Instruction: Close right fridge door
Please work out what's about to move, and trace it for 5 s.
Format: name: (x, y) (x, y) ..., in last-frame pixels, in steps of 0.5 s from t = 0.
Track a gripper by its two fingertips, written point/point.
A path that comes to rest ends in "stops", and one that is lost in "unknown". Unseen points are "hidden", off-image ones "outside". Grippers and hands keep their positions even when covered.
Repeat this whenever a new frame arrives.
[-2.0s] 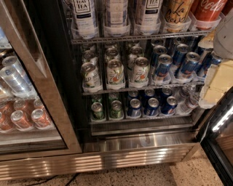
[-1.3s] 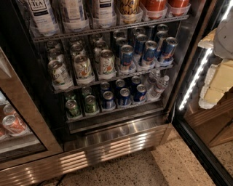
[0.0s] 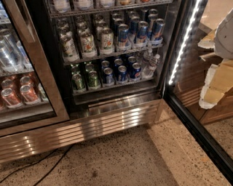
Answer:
steel-framed glass fridge door: (202, 80) (200, 75) (199, 70) (187, 62) (157, 50) (106, 51) (76, 53) (76, 58) (75, 62) (75, 65) (75, 65)
robot gripper: (199, 44)/(204, 106) (199, 44)/(205, 106) (199, 44)/(205, 106) (199, 44)/(204, 105) (199, 44)/(204, 106) (198, 44)/(204, 106) (198, 44)/(204, 106) (198, 44)/(204, 106) (198, 44)/(204, 105) (197, 44)/(203, 104) (195, 44)/(199, 100)

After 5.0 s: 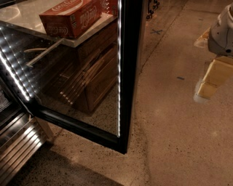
steel-framed glass fridge door: (75, 65) (75, 65) (75, 65) (75, 65) (75, 65) (75, 65) (75, 65) (95, 69) (116, 73) (157, 77) (124, 75)
robot gripper: (195, 44)/(199, 100) (176, 45)/(179, 92) (163, 49)/(165, 88) (161, 63)/(165, 76) (161, 66)/(165, 70) (160, 63)/(163, 67) (154, 62)/(157, 65) outside outside (147, 68)/(150, 71) outside

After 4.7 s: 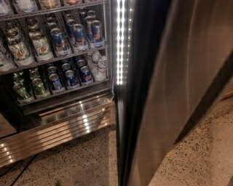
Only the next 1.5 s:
steel-framed glass fridge door: (162, 78) (105, 73) (119, 68) (142, 64)

